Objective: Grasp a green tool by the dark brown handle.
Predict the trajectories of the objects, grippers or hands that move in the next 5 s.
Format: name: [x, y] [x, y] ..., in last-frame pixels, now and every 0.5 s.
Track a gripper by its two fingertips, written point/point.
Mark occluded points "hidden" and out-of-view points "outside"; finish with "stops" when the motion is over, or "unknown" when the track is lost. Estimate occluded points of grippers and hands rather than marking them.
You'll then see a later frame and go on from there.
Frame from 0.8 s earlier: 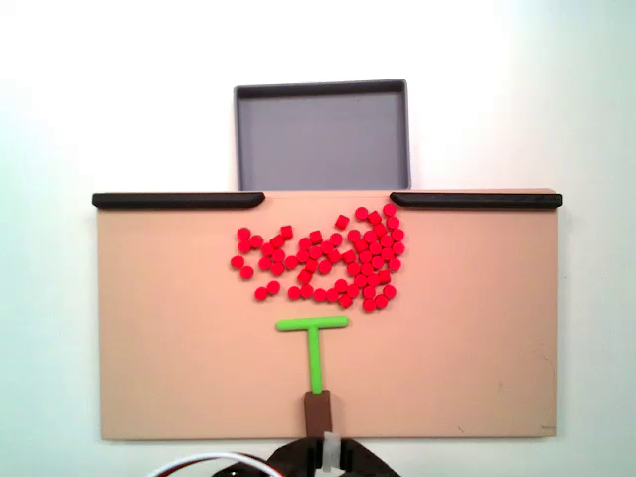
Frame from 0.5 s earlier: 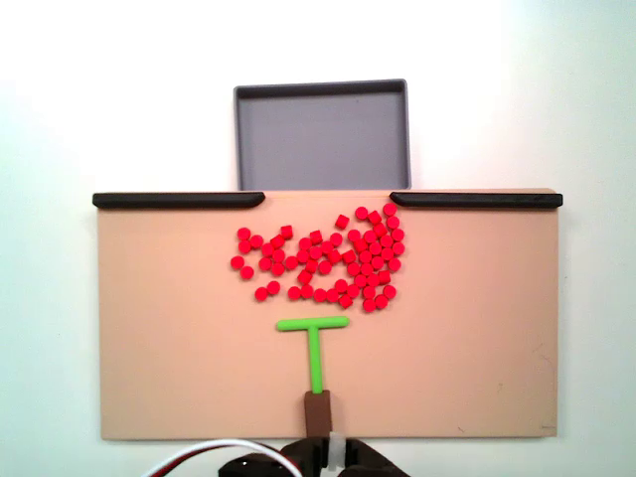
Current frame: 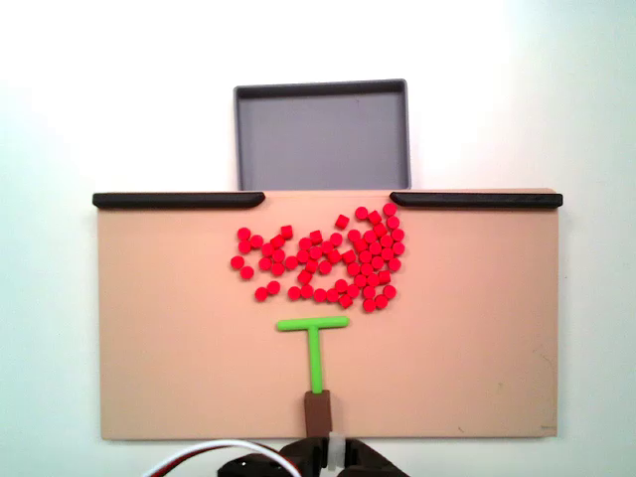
black robot gripper: [332, 433]/[341, 437] [331, 433]/[340, 437] [331, 433]/[340, 436] [331, 444]/[340, 445] [324, 454]/[340, 454] [305, 444]/[339, 444] [282, 436]/[339, 436] [267, 438]/[338, 437] [279, 434]/[346, 431] [288, 420]/[351, 417] [282, 421]/[343, 419]

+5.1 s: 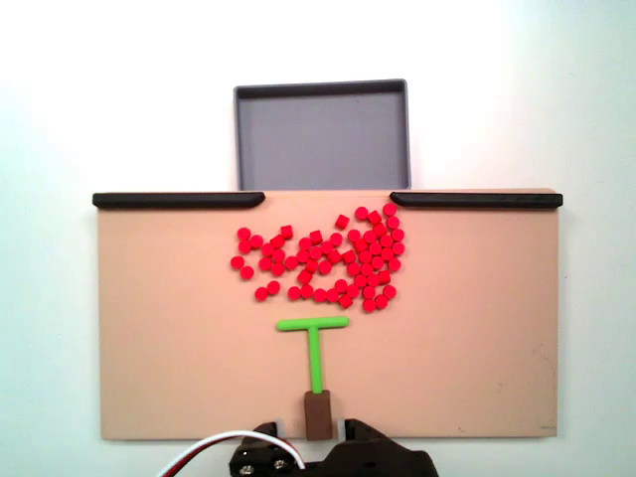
green T-shaped tool with brown handle: [315, 377] [315, 377] [315, 377] [315, 377] [315, 377] [318, 376] [320, 381] [322, 394] [323, 394] [317, 391] [315, 391]
black robot gripper: [280, 422]/[341, 420] [284, 409]/[338, 408] [290, 409]/[339, 408] [295, 409]/[339, 408] [300, 409]/[340, 408] [305, 409]/[338, 408] [306, 416]/[339, 415] [305, 430]/[341, 430] [304, 428]/[341, 431] stops

